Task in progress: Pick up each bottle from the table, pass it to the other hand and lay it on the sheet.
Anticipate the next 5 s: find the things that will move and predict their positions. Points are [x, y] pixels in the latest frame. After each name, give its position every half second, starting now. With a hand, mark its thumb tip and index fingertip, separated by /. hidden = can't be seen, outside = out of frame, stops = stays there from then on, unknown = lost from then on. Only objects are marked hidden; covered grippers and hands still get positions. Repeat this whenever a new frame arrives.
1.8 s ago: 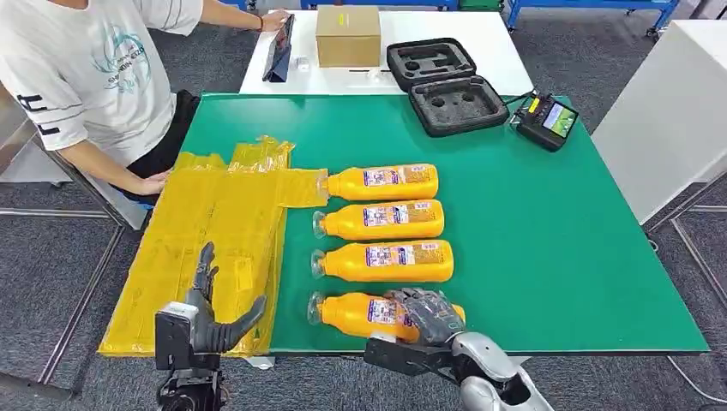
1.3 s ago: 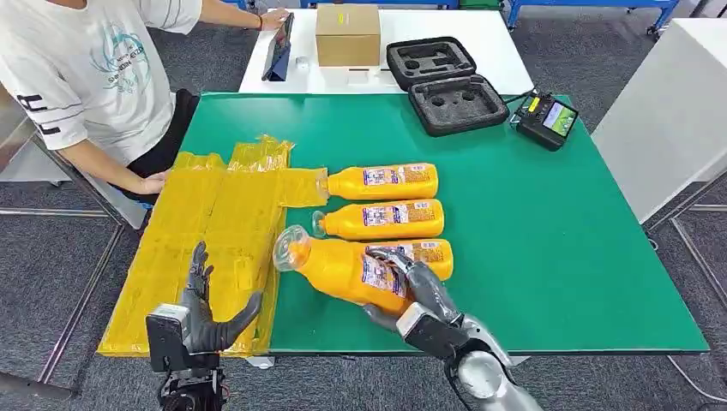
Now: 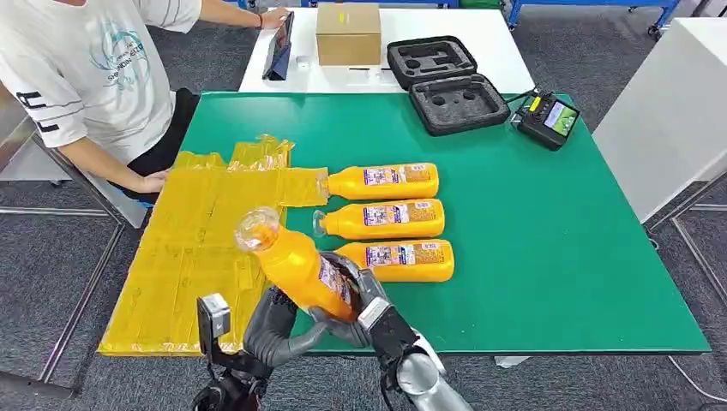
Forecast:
orange detergent bottle: [303, 271] [275, 295] [278, 297] [281, 293] [273, 286] [234, 267] [227, 239] [225, 238] stops
left robot hand: [321, 316]/[292, 270] [308, 319]/[287, 250] [301, 311]/[279, 245] [304, 302]/[284, 258] [297, 281]/[271, 249] [263, 268]/[234, 230] [254, 258]/[255, 209] [262, 256]/[259, 214] [267, 251]/[260, 209] [271, 247]/[261, 204] [245, 210]/[236, 182]
right robot hand: [311, 311]/[321, 253] [298, 341]/[295, 276] [294, 338]/[295, 280] [293, 334]/[295, 272] [300, 334]/[309, 255] [332, 336]/[348, 215] [347, 320]/[358, 203] [337, 317]/[339, 203] [336, 315]/[339, 206] [335, 312]/[338, 209] [329, 314]/[329, 214]
human hand on the left: [168, 171]/[173, 179] [168, 171]/[173, 179] [168, 171]/[173, 179] [168, 171]/[173, 179] [169, 171]/[173, 179] [169, 171]/[173, 179] [172, 168]/[175, 176] [170, 145]/[168, 156] [139, 89]/[140, 100] [108, 32]/[111, 45] [123, 97]/[123, 109]

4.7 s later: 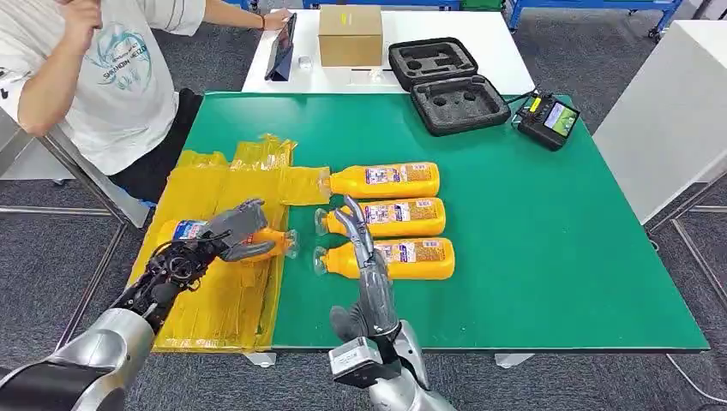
orange detergent bottle: [223, 242] [220, 241] [220, 241] [212, 151] [222, 148] stops
orange detergent bottle: [386, 260] [386, 260] [387, 258] [387, 258] [386, 256] [383, 248] [331, 233] [343, 204] [332, 218] [306, 241] [309, 249]
orange detergent bottle: [382, 219] [382, 219] [383, 217] [383, 217] [383, 215] [382, 210] [382, 210] [392, 245] [406, 299] stops
orange detergent bottle: [379, 182] [379, 182] [382, 179] [382, 179] [382, 179] [382, 177] [382, 177] [383, 202] [384, 237] stops
left robot hand: [273, 245]/[261, 202] [227, 187]/[219, 168] [174, 185]/[126, 136] [172, 201]/[99, 160] [180, 205]/[95, 166] [178, 209]/[94, 170] [197, 218]/[123, 178] [227, 246]/[180, 200] [267, 265]/[237, 211] [297, 268]/[270, 211] [311, 268]/[287, 205]
right robot hand: [335, 311]/[337, 210] [325, 317]/[324, 217] [317, 302]/[333, 229] [368, 286]/[391, 224] [386, 278]/[399, 230] [392, 270]/[394, 229] [348, 274]/[350, 220] [342, 249]/[369, 202] [331, 266]/[357, 218] [303, 288]/[329, 239] [290, 294]/[334, 251]
human hand on the left: [95, 9]/[100, 23] [141, 156]/[139, 166] [153, 218]/[170, 211] [159, 159]/[163, 151] [154, 136]/[154, 164] [145, 141]/[145, 156] [177, 112]/[182, 124] [333, 245]/[344, 264] [274, 208]/[290, 229] [176, 86]/[199, 98] [211, 54]/[223, 60]
human hand on the right: [282, 26]/[292, 15] [281, 26]/[291, 15] [282, 25]/[292, 14] [282, 24]/[292, 12] [282, 24]/[292, 12] [282, 24]/[292, 12] outside [299, 174]/[346, 172] [267, 192]/[292, 197] [203, 85]/[217, 92] [191, 14]/[198, 9]

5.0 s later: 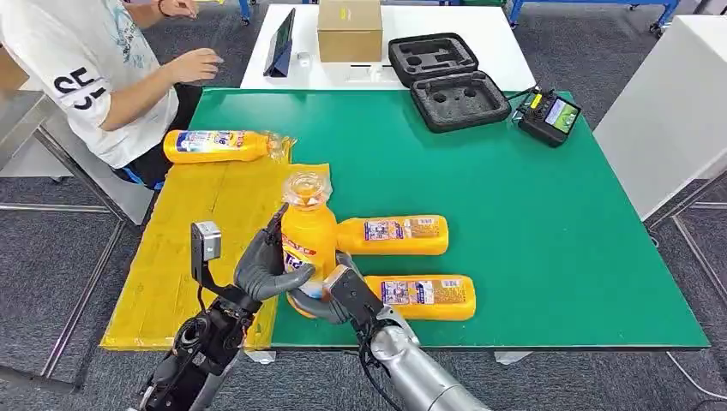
orange detergent bottle: [309, 249] [310, 231] [289, 231] [282, 230] [273, 227] [253, 221] [224, 203] [249, 193] [242, 211] [226, 221] [219, 229]
left robot hand: [311, 268]/[287, 205] [311, 255]/[280, 192] [313, 251]/[288, 188] [312, 248]/[294, 190] [305, 243]/[288, 195] [287, 233]/[260, 198] [254, 210]/[218, 184] [263, 212]/[252, 168] [259, 229]/[262, 185] [248, 236]/[249, 195] [241, 245]/[241, 203]
right robot hand: [290, 294]/[334, 251] [301, 281]/[337, 240] [297, 283]/[318, 230] [293, 282]/[309, 225] [283, 280]/[300, 220] [270, 284]/[289, 208] [284, 297]/[294, 182] [313, 291]/[313, 179] [308, 295]/[307, 181] stops
human hand on the left: [211, 54]/[223, 60] [247, 60]/[262, 56] [250, 60]/[263, 53] [251, 57]/[264, 51] [253, 54]/[265, 49] [253, 56]/[266, 49] [253, 61]/[267, 58] stops
human hand on the right: [191, 14]/[198, 9] [267, 22]/[282, 13] [284, 25]/[301, 14] stops

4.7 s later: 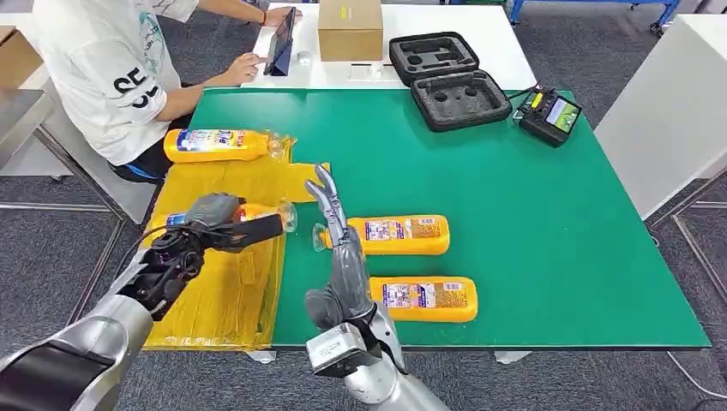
orange detergent bottle: [222, 225] [217, 232] [214, 237] [217, 240] stops
left robot hand: [244, 238]/[244, 199] [239, 249]/[239, 206] [235, 256]/[236, 212] [253, 251]/[249, 208] [247, 215]/[225, 173] [192, 178]/[152, 139] [159, 184]/[99, 148] [151, 210]/[70, 178] [150, 223]/[63, 189] [148, 226]/[61, 193] [145, 227]/[57, 194]
right robot hand: [309, 295]/[307, 183] [308, 295]/[304, 184] [307, 295]/[302, 184] [307, 292]/[302, 185] [303, 293]/[299, 187] [268, 297]/[281, 200] [276, 301]/[300, 222] [326, 306]/[348, 245] [360, 311]/[373, 254] [380, 314]/[389, 257] [398, 314]/[407, 255]
human hand on the left: [252, 62]/[267, 59] [252, 63]/[267, 60] [252, 64]/[267, 62] [242, 61]/[253, 62] [202, 66]/[208, 73] [164, 79]/[174, 87] [176, 74]/[190, 79] [211, 55]/[228, 58] [254, 52]/[271, 47] [252, 46]/[266, 40] [177, 93]/[183, 100]

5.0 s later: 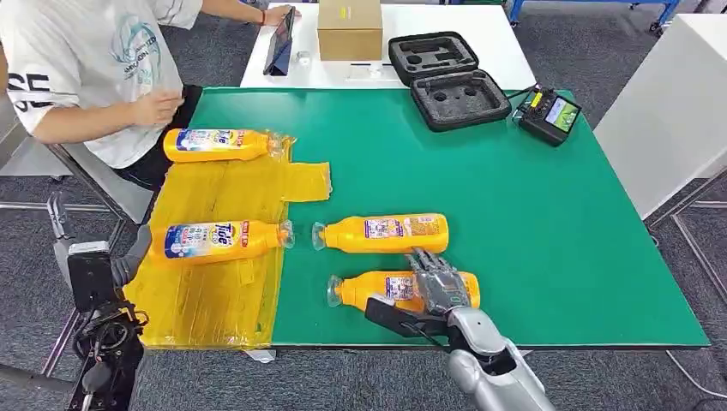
orange detergent bottle: [218, 242] [218, 242] [212, 196] [212, 174] stops
orange detergent bottle: [408, 293] [404, 283] [349, 262] [349, 235] [351, 225] [321, 234] [286, 245] [276, 249] [274, 246] [242, 225] [222, 209]
left robot hand: [145, 227]/[57, 194] [143, 226]/[53, 194] [175, 228]/[105, 207] [215, 248]/[179, 213] [260, 269]/[240, 205] [284, 276]/[269, 201] [295, 278]/[290, 204] [301, 272]/[294, 206] [303, 263]/[294, 217] [276, 234]/[242, 204] [248, 221]/[224, 185]
right robot hand: [398, 314]/[407, 255] [400, 304]/[407, 261] [354, 294]/[360, 239] [349, 272]/[368, 215] [346, 263]/[374, 210] [322, 275]/[344, 221] [295, 293]/[308, 233] [290, 295]/[301, 234] [284, 297]/[298, 228] [269, 314]/[289, 220] [291, 318]/[311, 199]
human hand on the left: [177, 93]/[183, 100] [162, 232]/[184, 212] [160, 204]/[172, 184] [156, 134]/[164, 131] [213, 67]/[226, 67] [252, 49]/[268, 44] [252, 52]/[267, 47] [251, 57]/[265, 58] stops

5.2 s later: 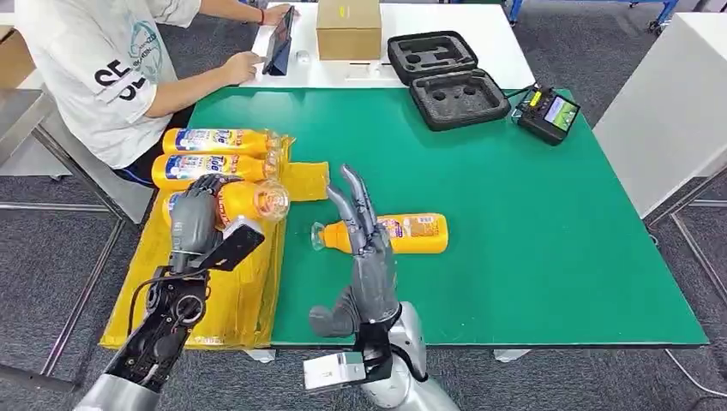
orange detergent bottle: [222, 207] [216, 218] [211, 230] [206, 242] [208, 247] [211, 251] [212, 253] [212, 243] [213, 202] stops
left robot hand: [241, 224]/[236, 179] [238, 237]/[237, 190] [235, 249]/[238, 201] [233, 262]/[239, 212] [236, 240]/[241, 205] [239, 218]/[243, 197] [189, 191]/[157, 156] [129, 193]/[74, 148] [130, 192]/[76, 146] [138, 184]/[89, 139] [147, 175]/[102, 132]
right robot hand: [312, 312]/[329, 187] [313, 307]/[328, 186] [313, 302]/[327, 184] [314, 297]/[326, 183] [307, 297]/[319, 187] [300, 297]/[312, 191] [285, 296]/[313, 200] [354, 262]/[387, 198] [393, 256]/[412, 207] [396, 255]/[409, 207] [400, 254]/[407, 208]
human hand on the left: [251, 59]/[265, 59] [251, 59]/[265, 58] [251, 58]/[265, 58] [251, 58]/[266, 57] [248, 56]/[262, 53] [245, 54]/[257, 50] [182, 81]/[194, 77] [172, 234]/[185, 217] [174, 196]/[190, 179] [213, 130]/[229, 120] [252, 64]/[269, 60]

